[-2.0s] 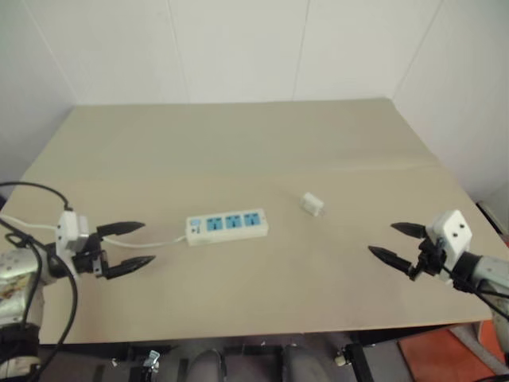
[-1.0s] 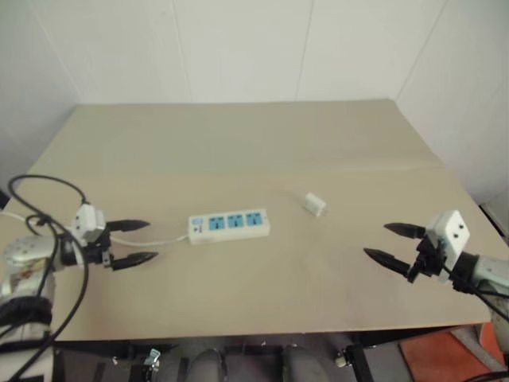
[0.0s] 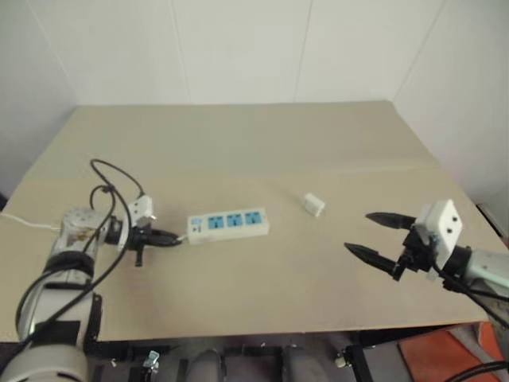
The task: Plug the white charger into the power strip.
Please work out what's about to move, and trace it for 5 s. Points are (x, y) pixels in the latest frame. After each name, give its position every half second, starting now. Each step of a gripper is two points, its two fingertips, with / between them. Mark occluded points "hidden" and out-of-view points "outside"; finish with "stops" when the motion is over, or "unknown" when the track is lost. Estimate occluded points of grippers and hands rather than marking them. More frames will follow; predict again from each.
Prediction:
white power strip with blue sockets: (228, 226) (228, 231) (231, 231) (231, 231) (231, 231) (231, 231) (231, 231) (237, 235) (242, 238) stops
left gripper: (179, 236)/(182, 242) (179, 245)/(183, 251) (171, 228)/(177, 255) (190, 225)/(194, 254) (201, 214)/(206, 243) (203, 218)/(207, 247) (201, 220)/(209, 246) (207, 223)/(214, 250) (214, 224)/(218, 253) stops
right gripper: (365, 216)/(344, 244) (359, 222)/(338, 249) (359, 223)/(338, 249) (359, 222)/(338, 249) (366, 219)/(344, 247) (365, 220)/(344, 247) (367, 219)/(344, 246) (352, 193)/(332, 220) (325, 178)/(312, 202) (316, 183)/(302, 200) (319, 190)/(300, 202)

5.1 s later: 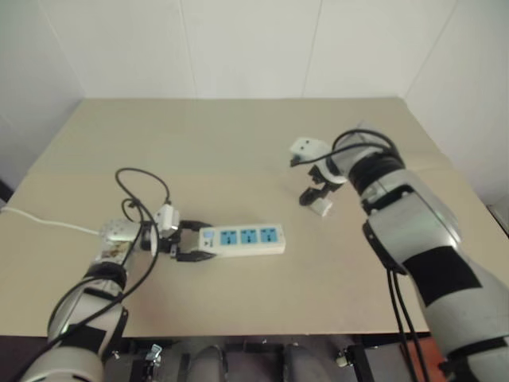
white power strip with blue sockets: (242, 240) (240, 240) (239, 240) (237, 240) (245, 249) (254, 255) stops
white charger: (321, 205) (319, 204) (319, 202) (321, 197) (305, 189) (277, 197) (260, 204) (250, 215) (239, 225) (241, 230) (237, 232)
left gripper: (213, 226)/(217, 255) (212, 226)/(216, 255) (209, 227)/(214, 255) (208, 228)/(212, 255) (216, 232)/(218, 262) (225, 237)/(226, 267) stops
right gripper: (320, 191)/(300, 203) (322, 194)/(301, 205) (317, 196)/(305, 202) (318, 191)/(309, 197) (301, 178)/(296, 183) (282, 181)/(274, 187) (265, 190)/(260, 197) (254, 201)/(250, 210) (243, 212)/(239, 223) (244, 216)/(240, 228) (239, 217)/(235, 230)

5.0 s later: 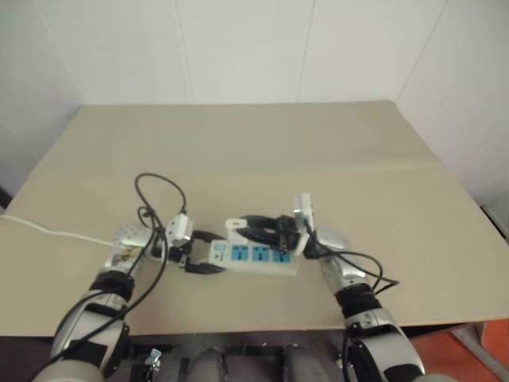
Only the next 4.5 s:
white charger: (237, 232) (237, 235) (238, 238) (240, 239) (238, 241) stops
left gripper: (225, 239)/(226, 269) (225, 239)/(226, 269) (225, 239)/(226, 269) (225, 239)/(226, 269) (224, 239)/(225, 269) (223, 240)/(224, 269) (223, 240)/(224, 270) (225, 239)/(226, 270) (218, 232)/(217, 267) (157, 221)/(154, 259)
right gripper: (239, 217)/(235, 230) (240, 221)/(235, 233) (241, 224)/(237, 237) (242, 226)/(238, 239) (241, 228)/(237, 242) (239, 229)/(236, 243) (239, 225)/(234, 248) (241, 221)/(235, 253) (261, 220)/(258, 253) (340, 208)/(340, 244)

